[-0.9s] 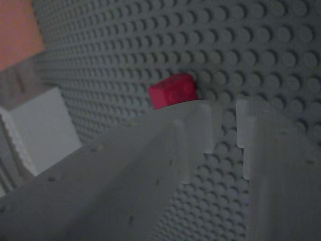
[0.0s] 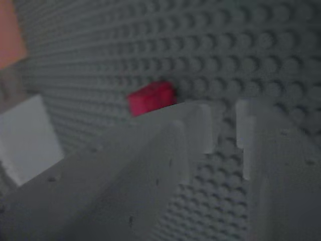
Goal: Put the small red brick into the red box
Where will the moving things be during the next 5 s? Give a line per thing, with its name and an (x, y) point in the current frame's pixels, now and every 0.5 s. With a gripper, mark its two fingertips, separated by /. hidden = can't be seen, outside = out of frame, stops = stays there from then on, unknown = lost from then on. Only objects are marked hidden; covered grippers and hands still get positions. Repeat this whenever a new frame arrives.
small red brick: (153, 104) (180, 101) (206, 98) (203, 100) (195, 107) (208, 115) (208, 116) (209, 117) (209, 117) hidden hidden
gripper: (220, 117)/(238, 116) (196, 115)/(238, 116) (172, 113)/(238, 115) (158, 112)/(238, 115) (161, 113)/(238, 115) (179, 116)/(238, 115) (180, 117)/(238, 116) (181, 118)/(239, 116) (181, 118)/(239, 116) (151, 113)/(238, 115) (168, 113)/(238, 115)

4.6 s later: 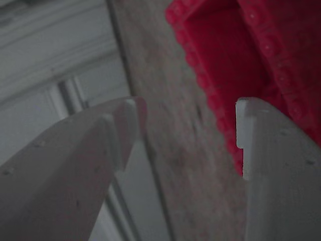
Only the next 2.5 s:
gripper: (145, 111)/(238, 114) (174, 114)/(238, 115) (203, 116)/(238, 115) (220, 117)/(238, 116) stops

